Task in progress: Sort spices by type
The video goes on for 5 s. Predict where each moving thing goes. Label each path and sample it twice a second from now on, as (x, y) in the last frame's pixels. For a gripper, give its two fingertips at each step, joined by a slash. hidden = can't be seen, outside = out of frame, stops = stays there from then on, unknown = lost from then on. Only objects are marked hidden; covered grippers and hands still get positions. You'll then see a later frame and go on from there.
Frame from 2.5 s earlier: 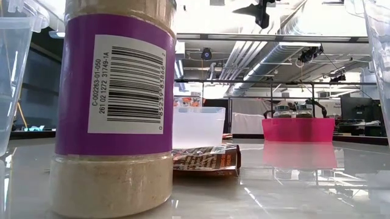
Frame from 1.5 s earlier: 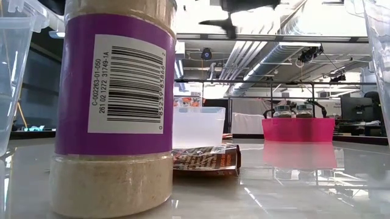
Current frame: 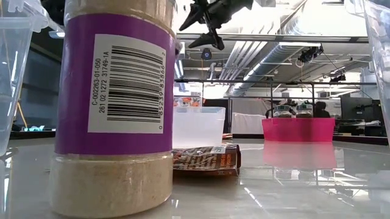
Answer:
robot's left gripper: (169, 51)/(177, 49) (181, 43)/(189, 40) (163, 34)/(169, 26) (166, 7)/outside outside outside outside outside outside outside outside
robot's right gripper: (180, 31)/(189, 47) (179, 30)/(188, 46) (187, 9)/(195, 23) outside outside outside outside outside outside outside outside/(196, 3)

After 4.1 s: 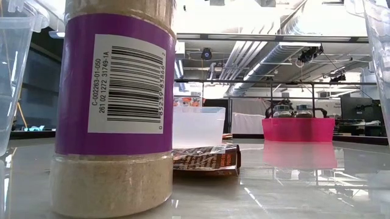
glass spice jar with white lid: hidden hidden (200, 4) (200, 30) (200, 28) (198, 28) (196, 29) (195, 27) (194, 27) hidden hidden
robot's left gripper: outside outside outside (182, 22)/outside (193, 24)/(189, 4) (199, 21)/(196, 5) (199, 27)/(197, 13) (197, 27)/(196, 17) (183, 40)/(182, 32) (134, 67)/(139, 66) (115, 90)/(123, 90)
robot's right gripper: outside outside (202, 2)/(203, 15) (207, 39)/(208, 48) (207, 35)/(208, 46) (203, 31)/(204, 43) (202, 32)/(203, 45) (201, 33)/(201, 44) (200, 24)/(202, 45) (208, 25)/(213, 43) (208, 27)/(214, 45)

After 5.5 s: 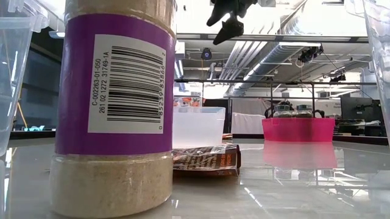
robot's left gripper: (109, 100)/(118, 101) (111, 98)/(120, 98) (111, 101)/(120, 101) (110, 107)/(119, 108) (109, 108)/(120, 109) (110, 107)/(122, 107) (105, 95)/(117, 94) (119, 62)/(129, 55) (117, 20)/(115, 3) (100, 49)/(92, 40) (103, 79)/(92, 75)
robot's right gripper: (208, 27)/(214, 45) (205, 25)/(212, 43) (199, 26)/(208, 45) (198, 26)/(207, 45) (198, 26)/(207, 45) (198, 26)/(207, 45) (198, 26)/(207, 45) (202, 14)/(210, 33) (226, 17)/(235, 32) (225, 18)/(235, 33) (225, 26)/(234, 40)

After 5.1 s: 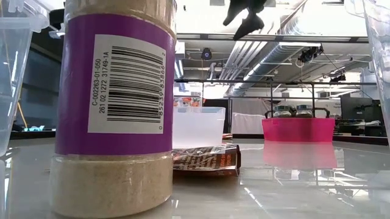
orange spice jar with black lid: hidden hidden hidden hidden hidden hidden hidden hidden (189, 22) (190, 66) (192, 112)
robot's left gripper: (107, 77)/(97, 73) (108, 84)/(90, 81) (100, 102)/(82, 100) (105, 88)/(98, 85) (151, 30)/(157, 19) outside outside outside outside (190, 58)/(192, 53) (193, 98)/(194, 97)
robot's right gripper: (224, 26)/(234, 41) (224, 29)/(234, 43) (224, 29)/(234, 43) (224, 29)/(234, 43) (230, 28)/(241, 40) (232, 30)/(243, 42) (231, 30)/(243, 42) (231, 30)/(243, 42) (236, 30)/(249, 40) (249, 20)/(264, 31) (252, 25)/(267, 35)

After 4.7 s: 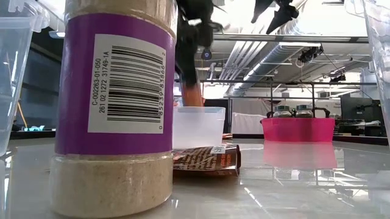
orange spice jar with black lid: (191, 95) (192, 114) (193, 118) stops
robot's left gripper: (193, 82)/(194, 78) (194, 98)/(194, 96) (194, 97)/(194, 94) (188, 55)/(192, 45) outside outside outside outside stops
robot's right gripper: (252, 25)/(266, 35) (252, 25)/(267, 35) (252, 25)/(267, 35) (252, 25)/(266, 35) outside/(241, 10) outside outside outside/(182, 33) outside/(129, 29) (106, 9)/(123, 70) (125, 7)/(136, 44)

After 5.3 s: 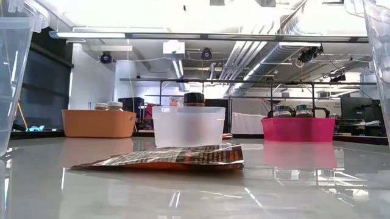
spice jar with purple label: hidden hidden hidden hidden (194, 1) (190, 46) (192, 79) (199, 88) (196, 104) (196, 114) (197, 114)
robot's left gripper: outside outside outside outside outside (129, 5)/outside stops
robot's right gripper: outside outside outside outside outside (184, 38)/(189, 46) (180, 71)/(189, 77) (187, 77)/(204, 81) (185, 92)/(204, 95) (179, 103)/(207, 106) (185, 84)/(215, 89)

